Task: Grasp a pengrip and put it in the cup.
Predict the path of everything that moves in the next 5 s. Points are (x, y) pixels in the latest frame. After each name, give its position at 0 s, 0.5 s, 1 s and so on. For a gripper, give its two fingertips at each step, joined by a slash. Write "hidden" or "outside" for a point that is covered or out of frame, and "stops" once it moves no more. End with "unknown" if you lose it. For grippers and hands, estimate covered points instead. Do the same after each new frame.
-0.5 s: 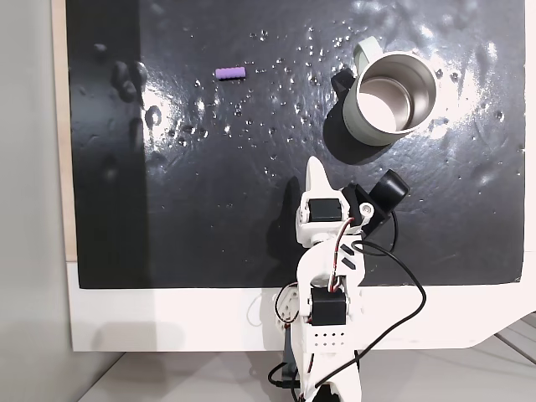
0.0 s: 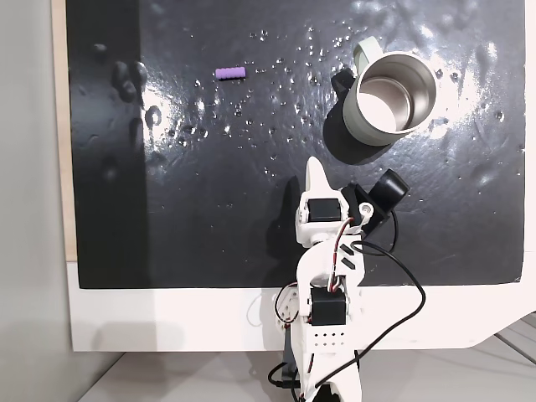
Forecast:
purple pen grip: (230, 74) (230, 74) (230, 74) (230, 74) hidden hidden hidden hidden hidden hidden (368, 76)
gripper: (318, 161)/(318, 161) (304, 172)/(304, 172) (265, 138)/(265, 138) (249, 86)/(250, 71) (229, 72)/(227, 40) (226, 88)/(224, 60) (233, 86)/(232, 61) (234, 84)/(234, 82) (221, 51)/(221, 49) (265, 59)/(265, 57) (389, 83)/(390, 81)

